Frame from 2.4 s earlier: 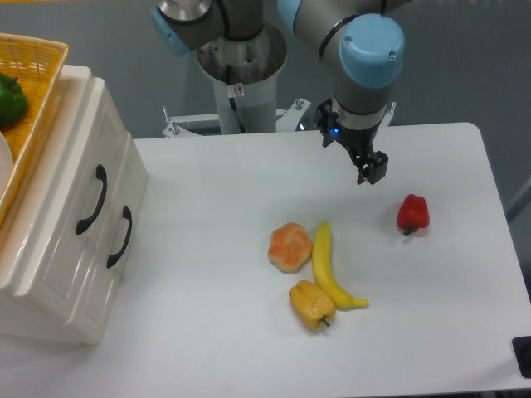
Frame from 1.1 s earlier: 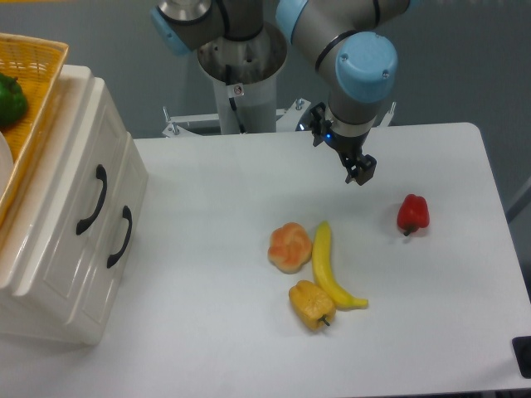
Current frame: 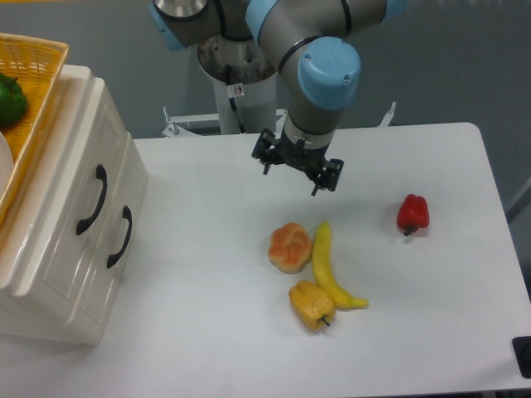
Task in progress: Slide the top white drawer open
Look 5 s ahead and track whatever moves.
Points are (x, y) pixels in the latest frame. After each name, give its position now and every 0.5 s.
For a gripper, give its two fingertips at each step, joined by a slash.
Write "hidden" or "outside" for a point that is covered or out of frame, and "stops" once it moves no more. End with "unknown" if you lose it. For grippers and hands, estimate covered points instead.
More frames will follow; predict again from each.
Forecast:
gripper: (313, 189)/(269, 171) (278, 196)/(230, 184) (237, 203)/(187, 194) (201, 209)/(150, 200) (182, 213)/(131, 201) (167, 215)/(117, 202) (151, 217)/(101, 201) (151, 218)/(101, 203) (148, 219)/(98, 204) stops

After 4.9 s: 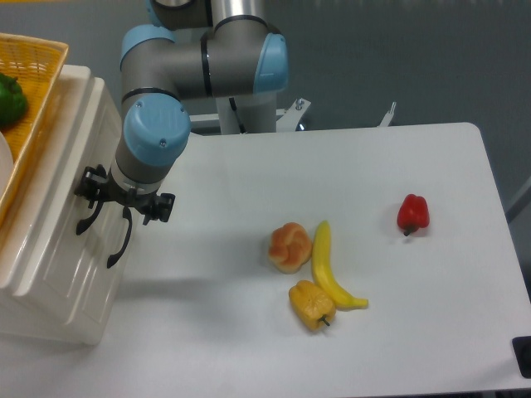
top white drawer: (18, 197) (18, 197) (22, 197) (24, 197) (32, 198) (40, 199) (54, 200) (69, 201) (84, 203) (95, 204) (105, 205)
gripper: (144, 219)/(95, 204) (146, 221)/(97, 206) (151, 222)/(103, 207) (153, 222)/(104, 207) (159, 223)/(110, 209) (170, 225)/(121, 212) (182, 228)/(134, 213) (199, 230)/(151, 213) (218, 229)/(171, 214) (228, 229)/(180, 215) (241, 227)/(192, 214)

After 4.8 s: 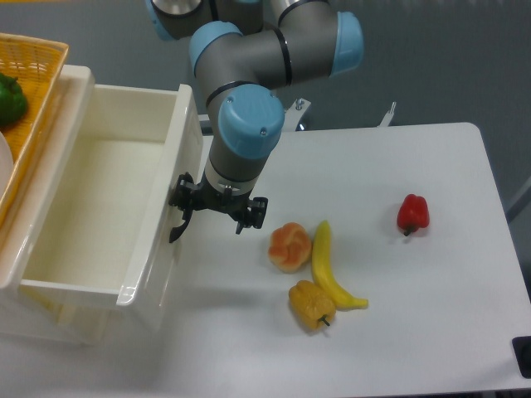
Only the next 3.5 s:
gripper: (237, 228)/(188, 216) (247, 226)/(198, 214) (245, 226)/(197, 215) (247, 225)/(199, 214) (247, 225)/(199, 214) (262, 224)/(214, 214) (305, 217)/(259, 198) (352, 206)/(312, 178)

